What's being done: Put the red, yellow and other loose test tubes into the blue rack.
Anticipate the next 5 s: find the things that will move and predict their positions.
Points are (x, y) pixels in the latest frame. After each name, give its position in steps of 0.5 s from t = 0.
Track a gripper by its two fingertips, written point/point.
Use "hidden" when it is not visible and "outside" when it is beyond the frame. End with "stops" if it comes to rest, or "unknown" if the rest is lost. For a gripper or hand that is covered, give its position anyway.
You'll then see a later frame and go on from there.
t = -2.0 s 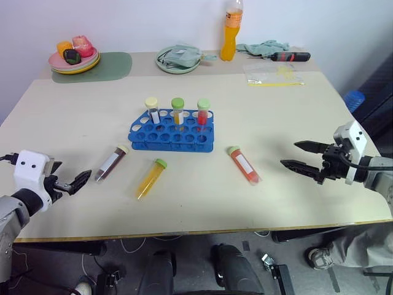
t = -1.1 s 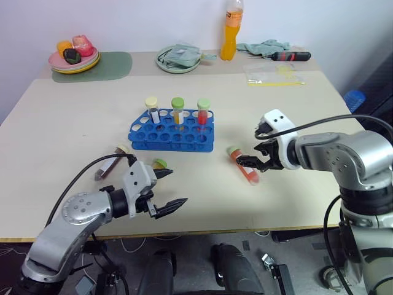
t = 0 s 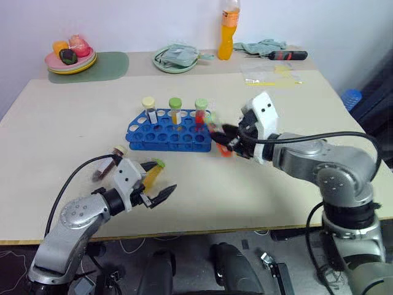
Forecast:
red test tube with light green cap: (218, 135) (191, 114) (195, 119) (198, 121) (198, 124) (200, 132) (196, 132) (201, 132) (203, 132) stops
yellow test tube with green cap: (150, 179) (150, 179) (150, 179) (150, 179) (150, 179) (149, 179) (144, 180) (148, 177) (158, 140) (171, 113) (179, 118)
left gripper: (158, 162)/(177, 184) (144, 152)/(166, 168) (145, 152)/(167, 168) (145, 150)/(167, 167) (143, 151)/(166, 168) (140, 154)/(162, 169) (140, 165)/(160, 180) (141, 173)/(152, 182) (151, 140)/(164, 146) (164, 114)/(177, 115) (172, 118)/(185, 120)
right gripper: (222, 125)/(209, 135) (196, 102)/(182, 106) (200, 109)/(186, 112) (204, 111)/(190, 114) (203, 111)/(188, 116) (207, 112)/(188, 130) (212, 137)/(206, 170) (203, 143)/(200, 178) (204, 141)/(197, 173) (206, 140)/(195, 168) (207, 138)/(196, 167)

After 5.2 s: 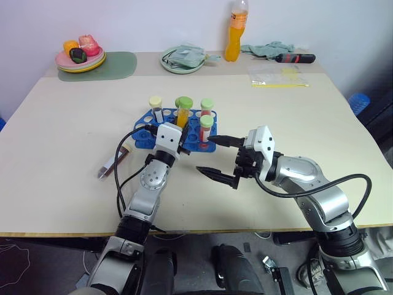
yellow test tube with green cap: (182, 120) (182, 123) (181, 125) (178, 130) stops
dark brown test tube with cream cap: (115, 161) (115, 161) (115, 161) (115, 161) (114, 162) (110, 162) (99, 129) (140, 110) (153, 115) (156, 119) (157, 119)
left gripper: (176, 119)/(189, 122) (175, 121)/(188, 125) (174, 124)/(187, 127) (137, 114)/(164, 122) (94, 125)/(123, 137) (97, 151)/(115, 165) (91, 126)/(104, 132) (133, 110)/(147, 114) (147, 115)/(160, 118) (149, 119)/(162, 121) (143, 119)/(163, 119)
right gripper: (207, 138)/(196, 167) (206, 137)/(195, 166) (206, 135)/(195, 165) (204, 135)/(192, 165) (199, 136)/(189, 168) (196, 138)/(186, 169) (200, 139)/(188, 169) (203, 146)/(192, 173) (205, 146)/(193, 173) (205, 146)/(193, 172) (207, 144)/(195, 171)

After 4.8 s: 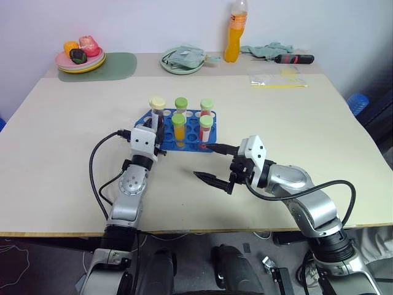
left gripper: (150, 119)/(164, 122) (131, 120)/(161, 116) (144, 114)/(171, 124) (152, 116)/(174, 124) (157, 119)/(170, 124) (155, 124)/(168, 128) (157, 120)/(171, 125) (158, 117)/(172, 121) (157, 117)/(171, 121) (150, 118)/(164, 122) (151, 115)/(164, 120)

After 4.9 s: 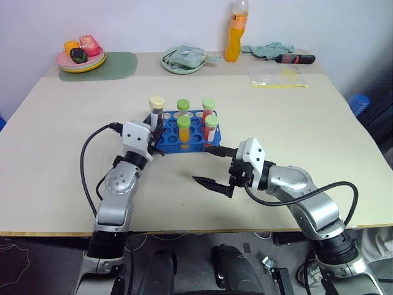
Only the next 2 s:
dark brown test tube with cream cap: (156, 117) (159, 123) (161, 124) (159, 129) (157, 132)
left gripper: (150, 114)/(164, 119) (152, 122)/(166, 126) (155, 122)/(168, 125) (125, 135)/(147, 143) (101, 144)/(130, 157)
right gripper: (203, 149)/(192, 176) (203, 149)/(192, 176) (203, 149)/(192, 176) (238, 137)/(225, 162) (265, 128)/(251, 150)

